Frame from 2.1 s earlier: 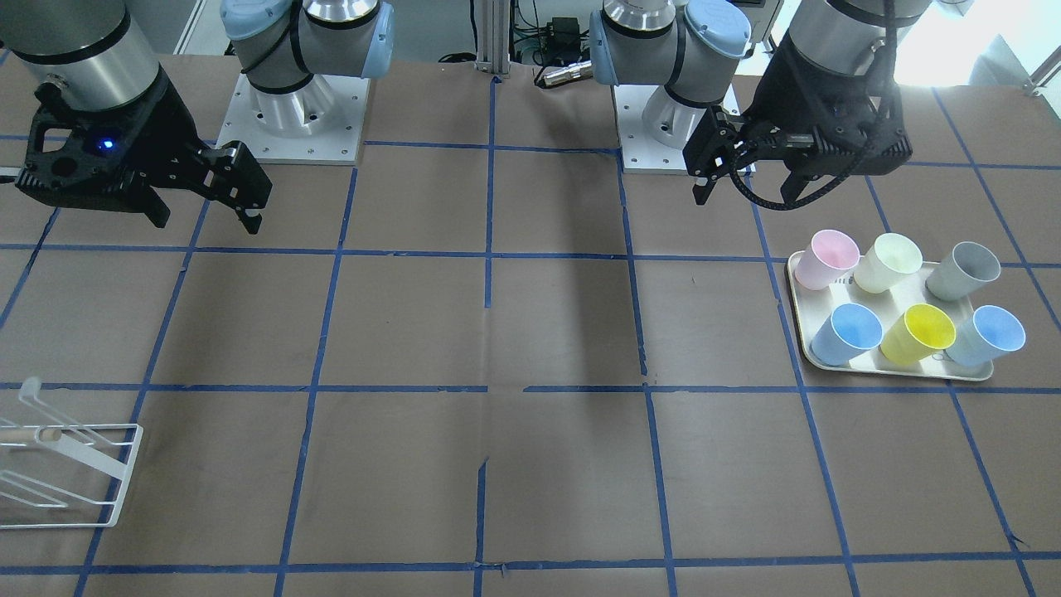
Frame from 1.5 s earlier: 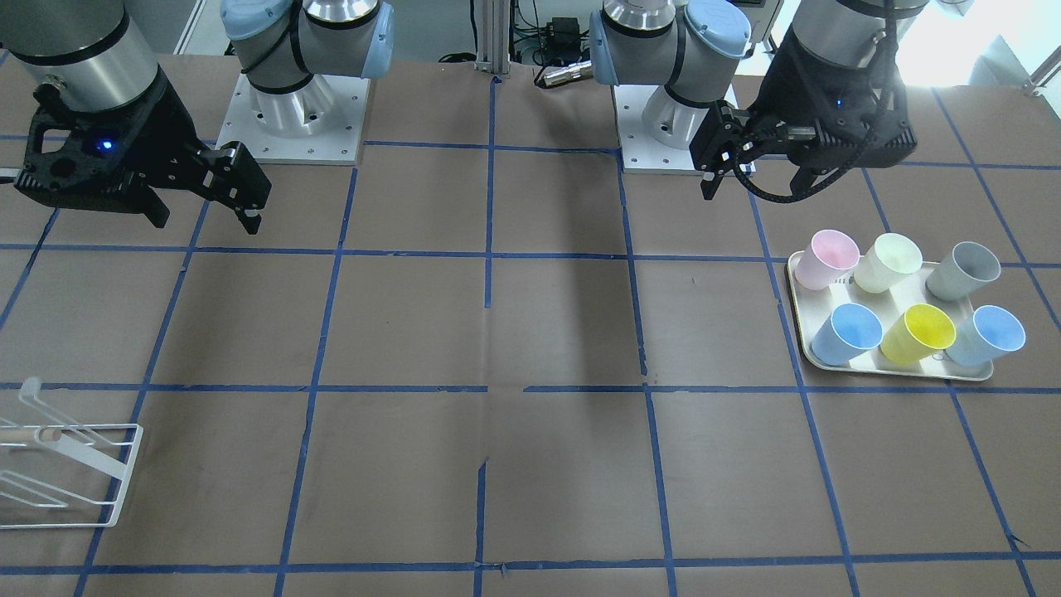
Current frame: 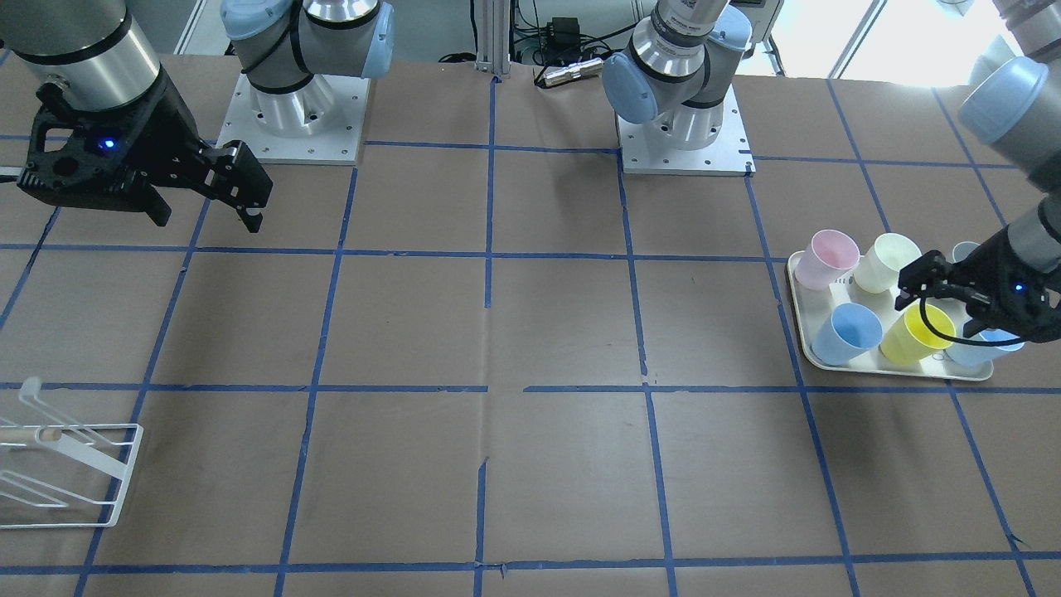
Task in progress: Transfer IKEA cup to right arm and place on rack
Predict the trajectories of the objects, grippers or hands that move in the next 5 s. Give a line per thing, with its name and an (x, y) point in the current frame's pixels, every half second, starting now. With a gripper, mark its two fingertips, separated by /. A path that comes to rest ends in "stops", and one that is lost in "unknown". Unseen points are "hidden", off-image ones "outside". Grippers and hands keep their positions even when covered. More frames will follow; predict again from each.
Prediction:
light blue cup: (846, 333) (846, 333) (846, 333) (846, 333) (846, 333) (842, 331) (810, 321) (766, 309) (722, 297) (626, 258) (498, 204)
robot's left gripper: (963, 331)/(899, 307) (931, 360)/(870, 336) (919, 358)/(861, 334) (910, 353)/(853, 328) (896, 351)/(852, 331) (881, 346)/(854, 333) (876, 336)/(875, 335) (884, 318)/(883, 317) (794, 309)/(793, 308) (639, 288)/(638, 287) (517, 226)/(516, 225)
robot's right gripper: (253, 225)/(169, 219) (253, 226)/(170, 220) (252, 226)/(169, 220) (252, 226)/(168, 220) (252, 226)/(168, 220) (253, 227)/(169, 221) (252, 226)/(168, 220) (250, 226)/(166, 220) (218, 200)/(135, 192) (189, 151)/(119, 139) (196, 110)/(148, 99)

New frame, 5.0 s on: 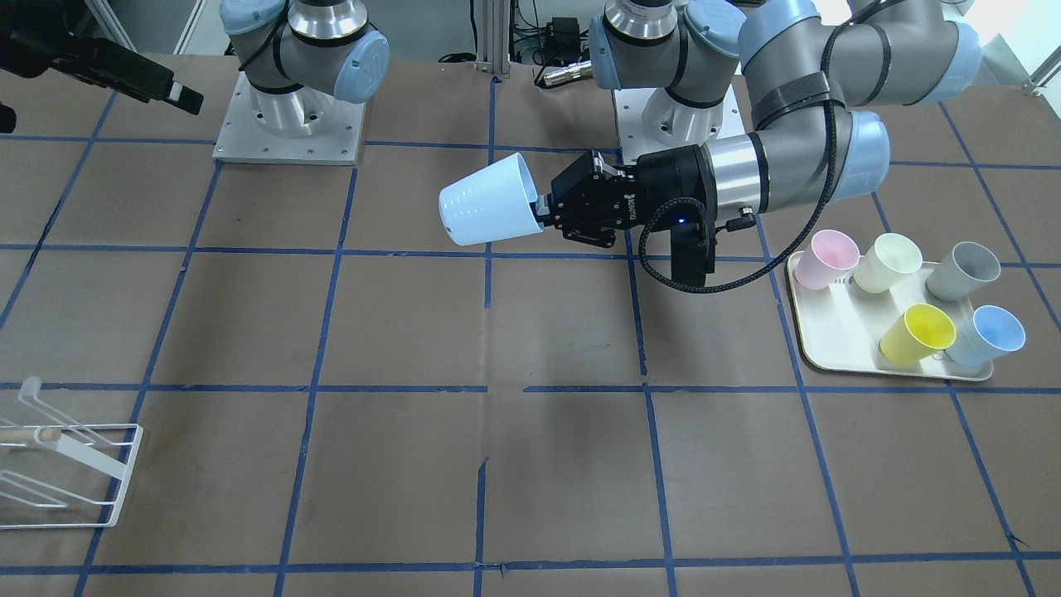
light blue cup: (491, 201) (453, 156) (415, 112) (384, 81) (380, 103) (373, 114) (363, 117) (353, 119) (353, 119) (352, 118) (335, 131)
robot's left gripper: (514, 223)/(513, 221) (460, 175)/(460, 173) (412, 114)/(412, 112) (398, 107)/(398, 105) (394, 131)/(394, 129) (376, 133)/(377, 131) (366, 135)/(366, 134) (364, 142)/(364, 140) (364, 142)/(364, 141) (363, 145)/(364, 139) (373, 165)/(380, 122)
robot's right gripper: (198, 106)/(152, 95) (233, 60)/(205, 50) (202, 81)/(200, 40) (209, 103)/(214, 48) (264, 107)/(264, 46) (287, 131)/(289, 71) (320, 135)/(315, 76) (325, 137)/(324, 78) (327, 137)/(327, 85) (331, 129)/(331, 89) (321, 131)/(322, 92)

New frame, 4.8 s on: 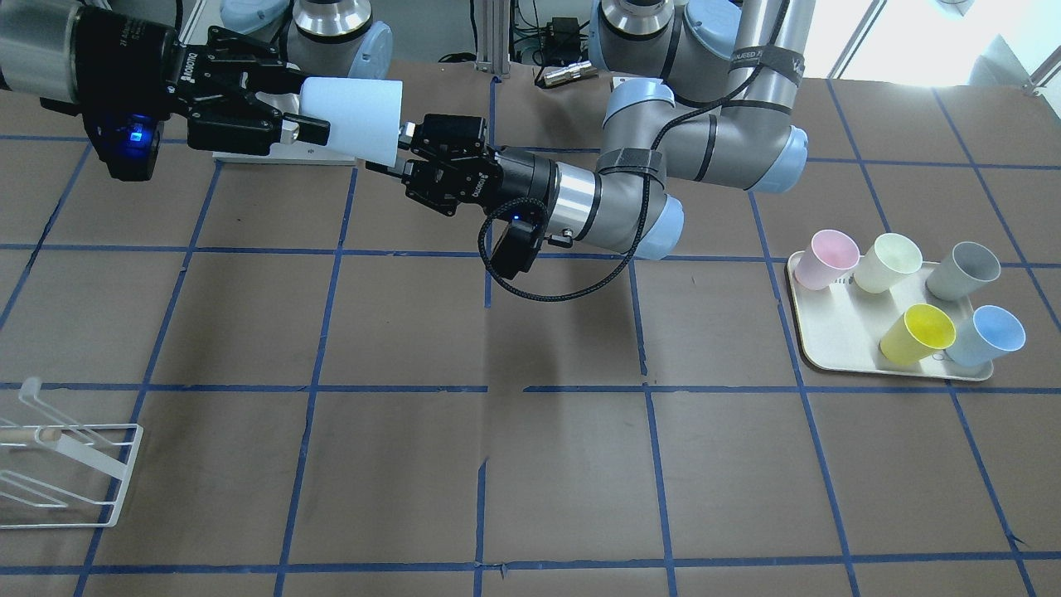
light blue cup: (351, 118) (320, 145) (288, 173) (224, 214) (150, 259) (88, 301) (64, 331) (40, 360) (30, 382) (36, 395) (42, 404)
robot's left gripper: (364, 152)/(367, 131) (405, 188)/(418, 136) (496, 278)/(490, 238) (574, 344)/(543, 324) (675, 360)/(622, 359) (722, 303)/(649, 303) (772, 259)/(691, 263) (793, 233)/(713, 239) (789, 222)/(710, 227) stops
robot's right gripper: (329, 130)/(328, 90) (309, 136)/(310, 100) (274, 173)/(266, 141) (213, 213)/(192, 184) (155, 251)/(117, 228) (89, 294)/(36, 275) (58, 326)/outside (29, 344)/outside (20, 364)/outside (28, 378)/outside (36, 394)/outside

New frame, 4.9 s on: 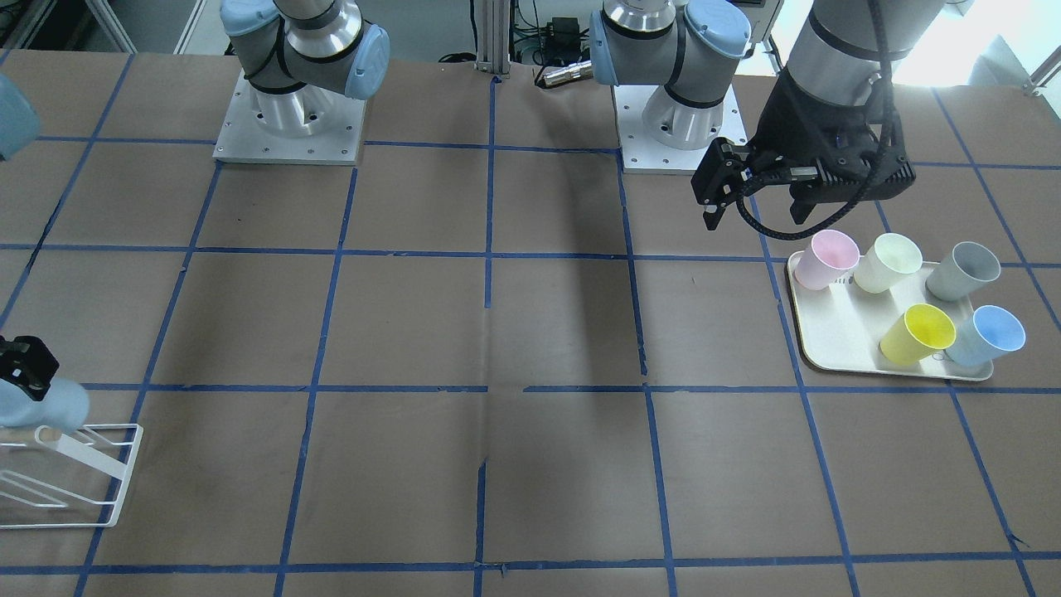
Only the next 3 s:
robot's right gripper: (34, 391)/outside (43, 382)/outside (96, 310)/(7, 303) (222, 260)/(135, 255) (287, 215)/(203, 214) stops

